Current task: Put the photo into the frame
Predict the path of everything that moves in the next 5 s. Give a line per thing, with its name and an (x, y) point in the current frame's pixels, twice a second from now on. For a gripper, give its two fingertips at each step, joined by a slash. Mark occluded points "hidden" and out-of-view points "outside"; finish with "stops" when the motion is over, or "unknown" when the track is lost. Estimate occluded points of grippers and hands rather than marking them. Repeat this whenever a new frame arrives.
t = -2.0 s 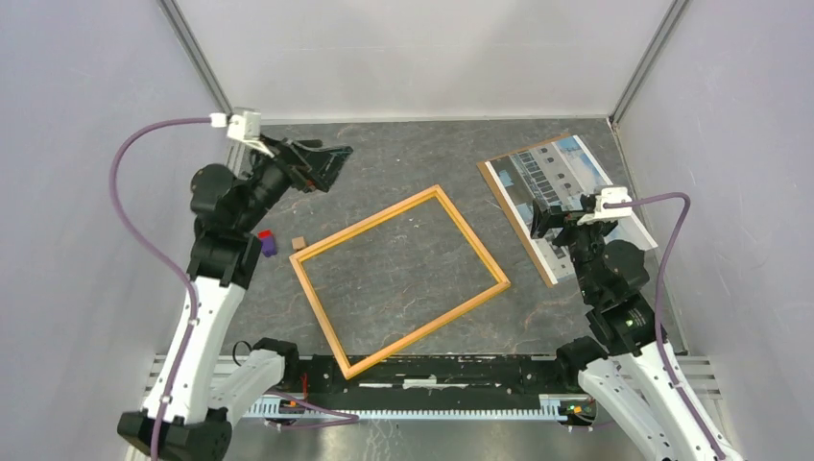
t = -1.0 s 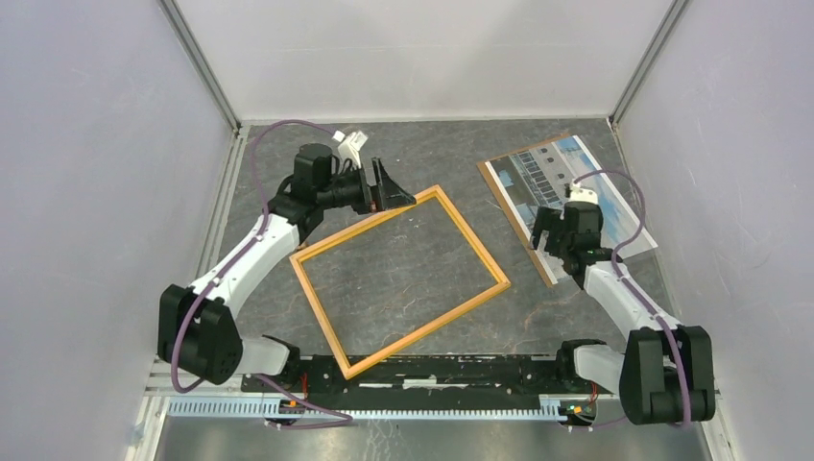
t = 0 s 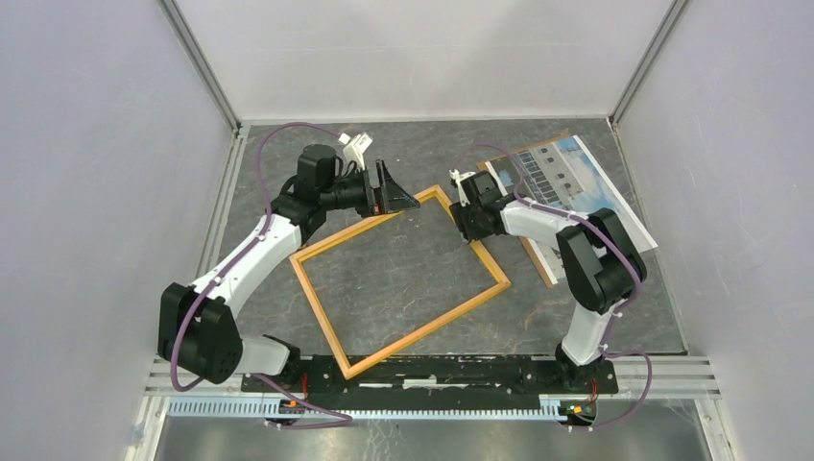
wooden picture frame: (397, 275) (395, 269) (392, 257) (390, 251) stops
robot's left gripper: (400, 208)/(418, 204) (400, 209)/(419, 205) (400, 209)/(418, 205) (401, 210)/(419, 206) (447, 240)/(470, 237) (539, 228)/(564, 230) (539, 235)/(567, 231) (535, 235)/(563, 230) (527, 236)/(556, 232) (525, 214)/(553, 213) (538, 229)/(564, 229)
robot's right gripper: (465, 238)/(481, 231) (453, 213)/(462, 212) (459, 207)/(467, 207) (457, 212)/(487, 206) (558, 246)/(589, 259) (594, 248)/(615, 272) (591, 243)/(608, 265) (581, 242)/(596, 261) (569, 241)/(584, 259) (562, 236)/(581, 253) (598, 238)/(616, 261)

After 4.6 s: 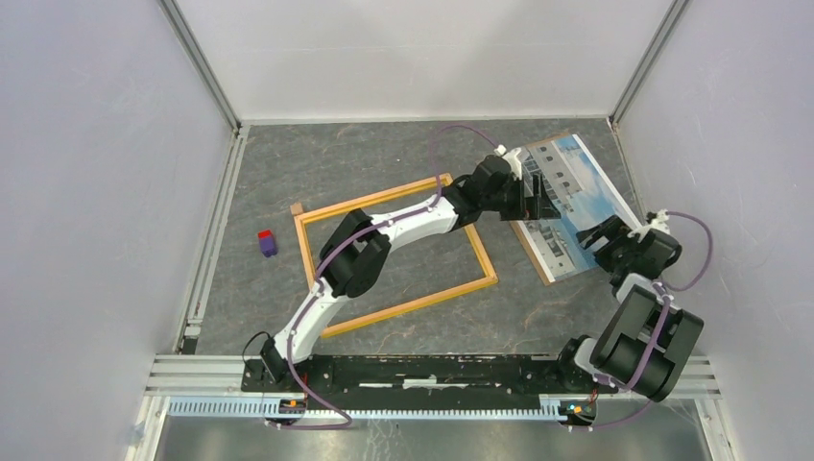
photo of building and sky: (566, 204) (560, 199) (554, 194) stops
brown backing board: (558, 204) (553, 200) (547, 195) stops
clear glazing sheet: (565, 204) (558, 199) (552, 194) stops
robot's left gripper: (533, 218)/(559, 217) (536, 229)/(563, 229) (493, 204)/(521, 200) (499, 213)/(527, 206) (500, 225)/(527, 213) (500, 231)/(527, 218) (504, 243)/(531, 229) (507, 245)/(534, 230) (511, 242)/(538, 227) (523, 227)/(547, 209) (515, 234)/(534, 212)
robot's right gripper: (578, 234)/(600, 253) (594, 237)/(611, 259) (539, 238)/(558, 252) (579, 192)/(609, 205) (582, 188)/(610, 198) (586, 198)/(613, 209) stops

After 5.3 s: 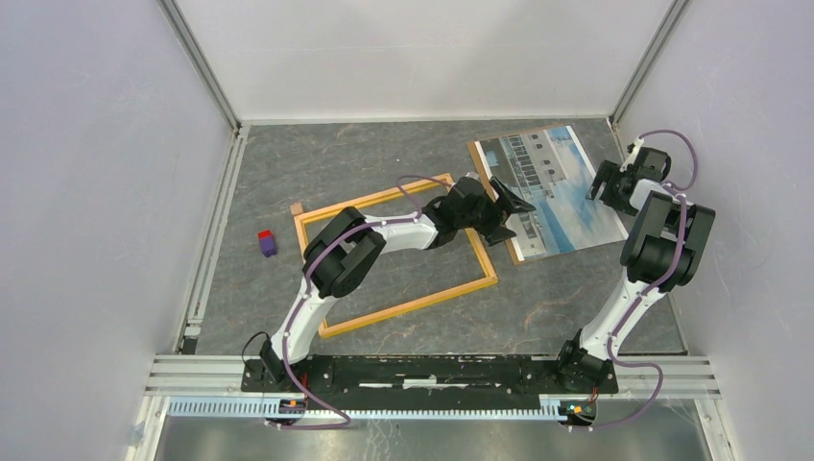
robot's left gripper: (516, 233)/(534, 209) (510, 240)/(525, 217) (510, 237)/(524, 219) (507, 233)/(524, 218) (492, 227)/(519, 214) (488, 237)/(515, 226) (492, 239)/(519, 228) (508, 229)/(527, 213) (497, 232)/(522, 221) stops
robot's right gripper: (587, 196)/(614, 207) (587, 196)/(614, 207) (588, 196)/(614, 206) (579, 202)/(605, 213) (578, 206)/(604, 216) (578, 206)/(604, 216) (578, 206)/(604, 216) (577, 206)/(605, 217) (590, 223)/(620, 237) (589, 234)/(611, 252) (582, 233)/(600, 249)

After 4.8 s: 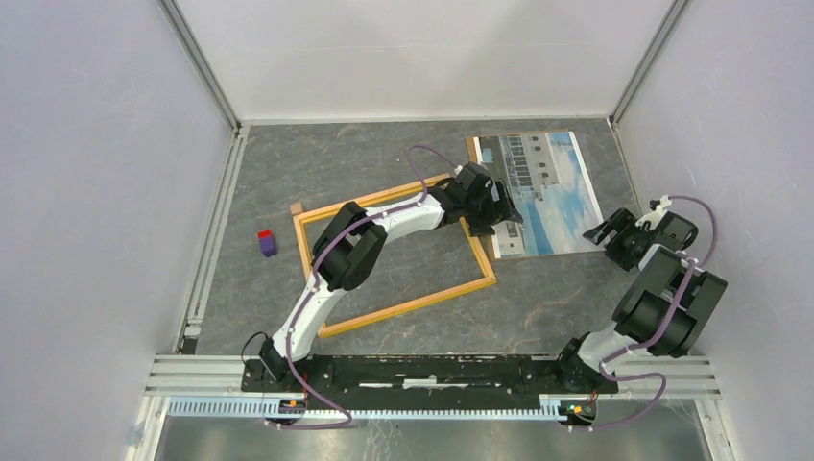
wooden picture frame: (389, 251) (379, 252) (374, 252) (371, 252) stops
clear glazing sheet: (538, 194) (538, 194) (538, 194) (538, 194) (538, 194) (538, 194) (538, 190) (531, 188) (497, 183) (454, 185) (405, 224)
robot's left gripper: (495, 233)/(521, 221) (492, 226)/(517, 215) (476, 212)/(501, 201) (474, 210)/(499, 199) (474, 209)/(498, 197) (475, 209)/(499, 198) (476, 209)/(501, 198) (475, 186)/(503, 179) (426, 166)/(455, 174) (271, 126)/(306, 141) (299, 121)/(339, 130)
robot's right gripper: (584, 233)/(604, 250) (574, 238)/(588, 252) (560, 241)/(572, 254) (558, 242)/(572, 255) (555, 233)/(564, 245) (543, 228)/(548, 237) (547, 214)/(548, 216) (563, 206)/(563, 206) (571, 163)/(571, 163) (452, 140)/(452, 140) (437, 215)/(437, 215)

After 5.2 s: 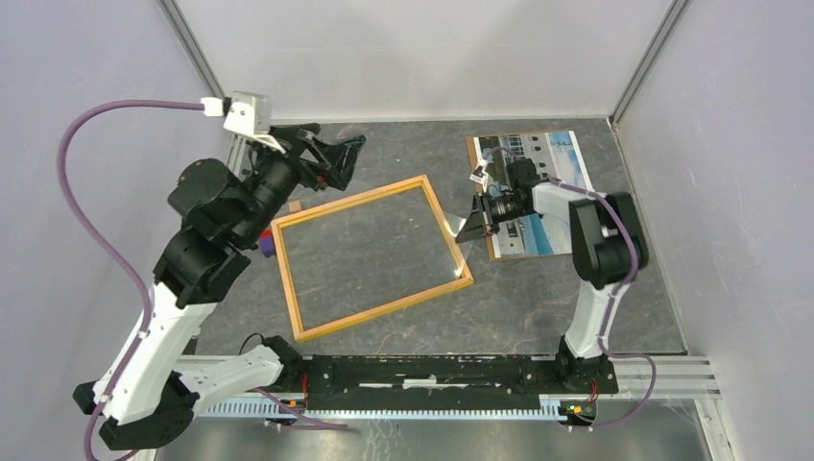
clear glazing sheet: (397, 238) (405, 234) (410, 244) (412, 255) (412, 254) (412, 252) (407, 252) (405, 247) (389, 246) (374, 245) (370, 245)
robot's left gripper: (321, 124)/(362, 134) (361, 151)/(399, 164) (368, 174)/(403, 186) (369, 171)/(402, 184) (364, 170)/(397, 180) stops
robot's right gripper: (455, 239)/(455, 239) (468, 204)/(481, 206) (479, 235)/(502, 237) (469, 249)/(480, 255) (461, 234)/(466, 238) (469, 237)/(478, 241) (459, 239)/(467, 242) (456, 226)/(459, 229) (441, 216)/(444, 218) (428, 198)/(428, 198) (429, 208)/(429, 208)

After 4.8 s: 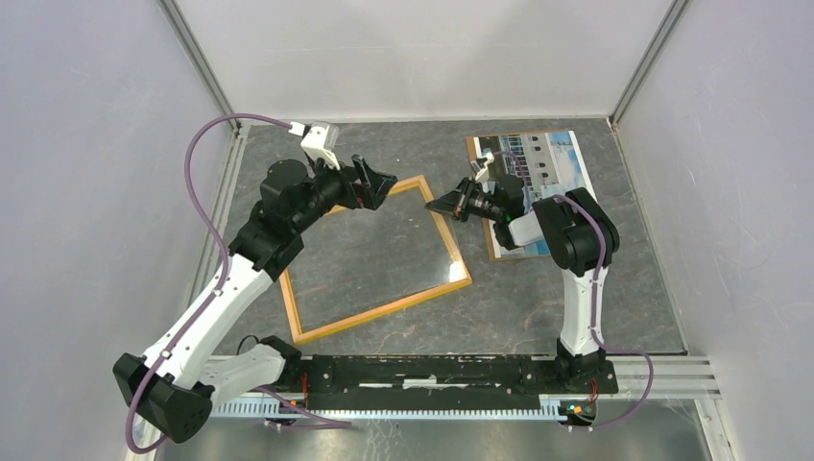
wooden picture frame: (365, 256) (365, 256) (365, 256) (365, 256) (363, 257) (361, 258) (358, 259) (357, 260) (346, 267) stops
clear glazing sheet: (370, 245) (369, 245) (366, 247) (366, 247) (364, 252) (362, 255) (352, 239) (345, 230) (343, 241) (369, 239) (445, 203)
robot's left gripper: (363, 170)/(395, 177) (363, 170)/(394, 176) (363, 170)/(394, 175) (364, 171)/(394, 175) (363, 170)/(394, 174) (363, 170)/(393, 174) (341, 161)/(372, 165) (291, 144)/(323, 141) (299, 146)/(330, 142) (337, 164)/(368, 158) (361, 235)/(393, 227)
robot's right gripper: (427, 206)/(427, 206) (425, 211)/(425, 211) (421, 211)/(421, 211) (421, 210)/(421, 210) (419, 227)/(424, 231) (421, 244)/(422, 245) (403, 226)/(403, 226) (375, 220)/(375, 220) (388, 228)/(388, 228) (418, 230)/(418, 230) (492, 194)/(492, 194)

